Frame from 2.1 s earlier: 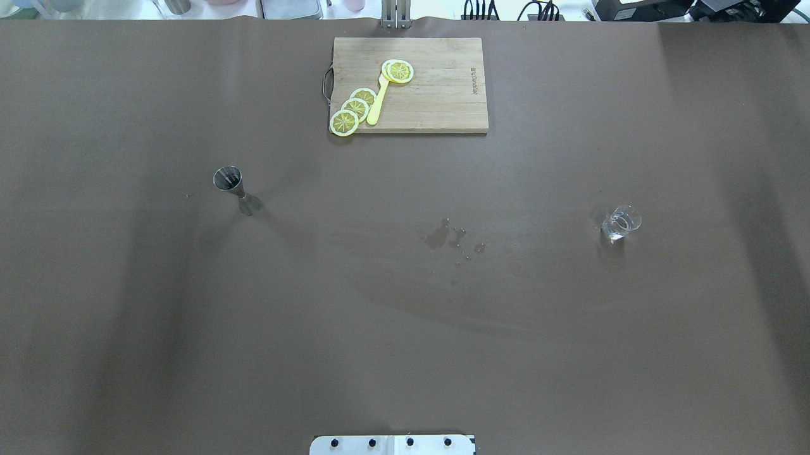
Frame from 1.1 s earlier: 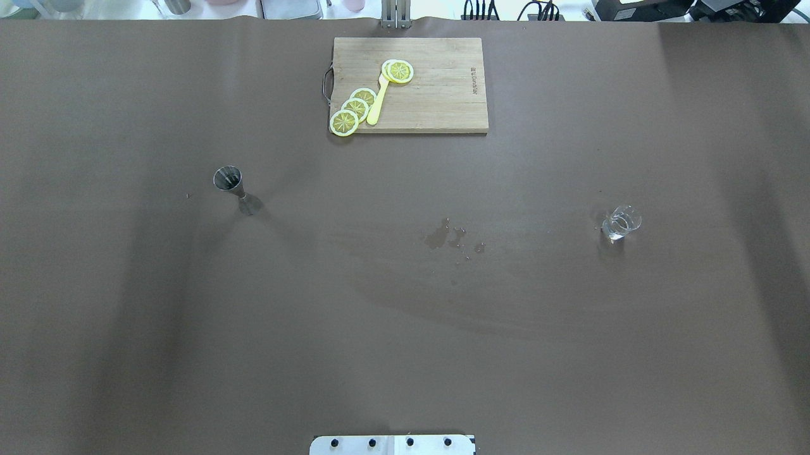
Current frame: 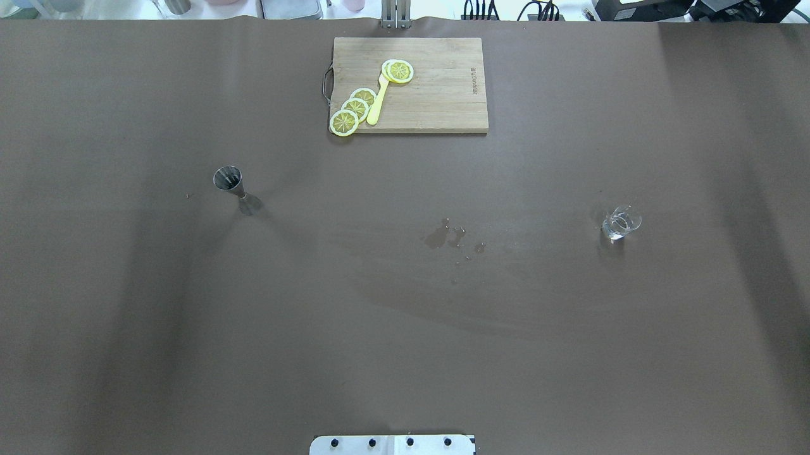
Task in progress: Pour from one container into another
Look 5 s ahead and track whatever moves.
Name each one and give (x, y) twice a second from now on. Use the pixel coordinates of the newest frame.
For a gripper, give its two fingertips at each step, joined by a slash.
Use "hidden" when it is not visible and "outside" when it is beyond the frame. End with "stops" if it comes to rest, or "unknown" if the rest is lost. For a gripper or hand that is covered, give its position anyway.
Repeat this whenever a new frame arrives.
robot's left gripper: outside outside outside outside outside outside (6, 159)/(65, 150) (84, 165)/(143, 156) (156, 196)/(215, 188) (194, 218)/(250, 211) (211, 235)/(268, 237)
robot's right gripper: outside outside outside outside outside outside outside (804, 139)/outside (775, 147)/(800, 116) (771, 196)/(791, 162) (765, 224)/(778, 187)

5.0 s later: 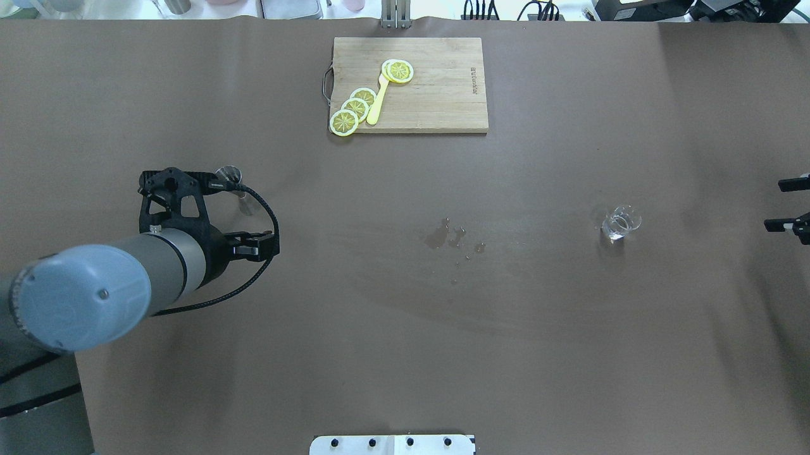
robot's left gripper: (211, 235)/(268, 237) (201, 227)/(258, 231) (195, 227)/(249, 221) (201, 223)/(253, 213) (218, 220)/(267, 210) (215, 205)/(264, 196) (213, 197)/(262, 189) (214, 197)/(261, 187) (219, 194)/(262, 185) stops
robot's right gripper: (765, 224)/(778, 187) (719, 223)/(726, 184) (698, 221)/(703, 183) (699, 226)/(700, 186) (699, 227)/(698, 185) (699, 235)/(699, 193) (684, 242)/(683, 202) (663, 247)/(663, 207) (646, 245)/(645, 204) (639, 242)/(636, 201) (635, 241)/(632, 200)

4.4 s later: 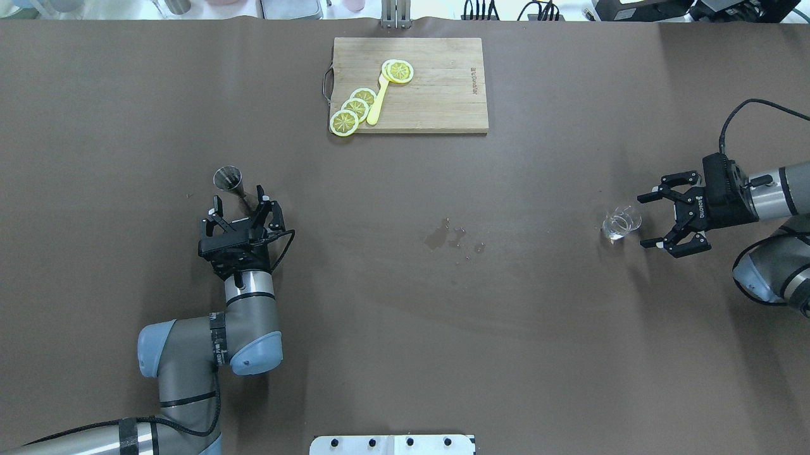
steel jigger: (235, 190) (234, 188) (232, 187) (229, 174) (244, 155) (276, 151) (314, 158) (351, 164) (364, 163) (392, 176) (411, 186)
robot's left gripper: (219, 197)/(259, 187) (223, 193)/(257, 185) (229, 188)/(249, 183) (230, 176)/(241, 173) (234, 153)/(245, 151) (282, 153)/(294, 154) (335, 161)/(346, 165) (353, 171)/(363, 176) (363, 169)/(373, 175) (393, 182)/(402, 188) (412, 195)/(420, 203)
robot's right gripper: (640, 243)/(637, 202) (635, 241)/(632, 200) (630, 245)/(627, 204) (624, 247)/(621, 206) (620, 244)/(617, 206) (617, 245)/(615, 208) (615, 244)/(613, 211) (612, 240)/(611, 214) (611, 238)/(610, 216) stops

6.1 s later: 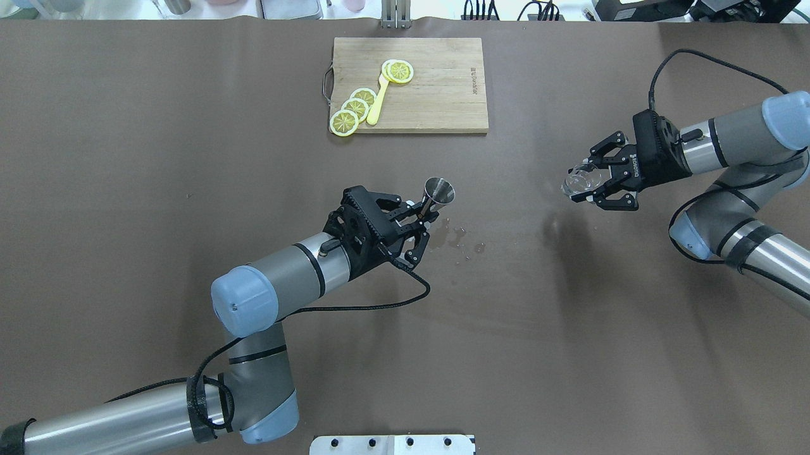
steel jigger: (433, 201) (437, 211) (442, 221) (445, 229) stops
small clear glass cup: (583, 182) (578, 170) (573, 158) (567, 154) (559, 174) (530, 187) (511, 184) (491, 180) (490, 192) (490, 204) (489, 214)
robot's left gripper: (431, 206)/(438, 215) (441, 217)/(447, 227) (448, 231)/(454, 242) (442, 230)/(448, 241) stops
robot's right gripper: (571, 198)/(569, 175) (553, 182)/(551, 158) (545, 167)/(545, 142) (558, 177)/(559, 149) (551, 196)/(552, 166) (523, 208)/(523, 178) (507, 207)/(507, 177) (485, 205)/(487, 174) (489, 210)/(490, 178) (492, 227)/(491, 195) (490, 239)/(489, 206)

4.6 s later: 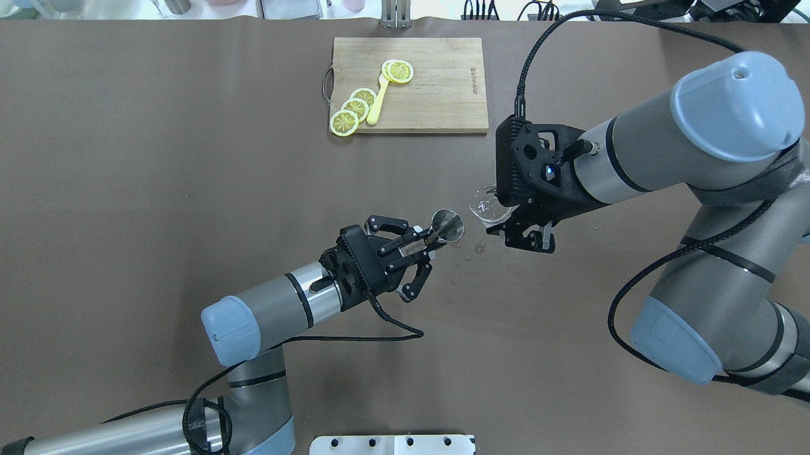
small clear glass cup: (490, 206) (489, 214) (488, 218) (487, 218) (486, 215) (487, 209) (484, 210) (481, 211) (477, 212) (474, 215) (471, 216)

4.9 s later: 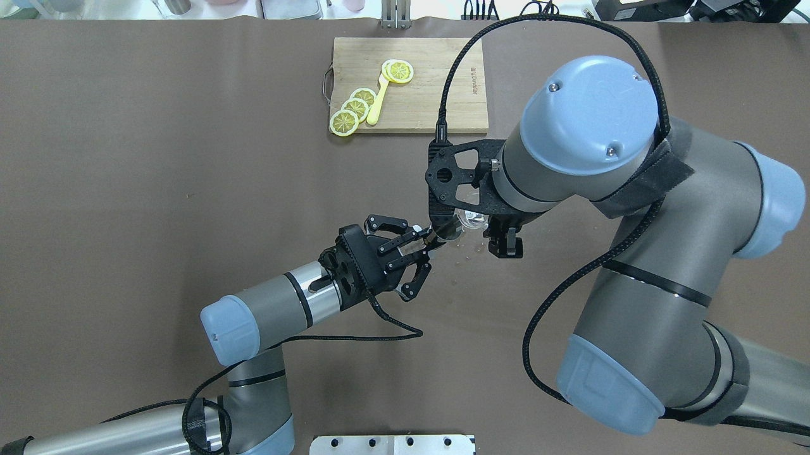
small clear glass cup: (472, 216) (469, 217) (466, 218) (464, 219) (462, 220) (458, 220) (456, 220) (457, 220) (457, 219) (462, 217) (478, 214)

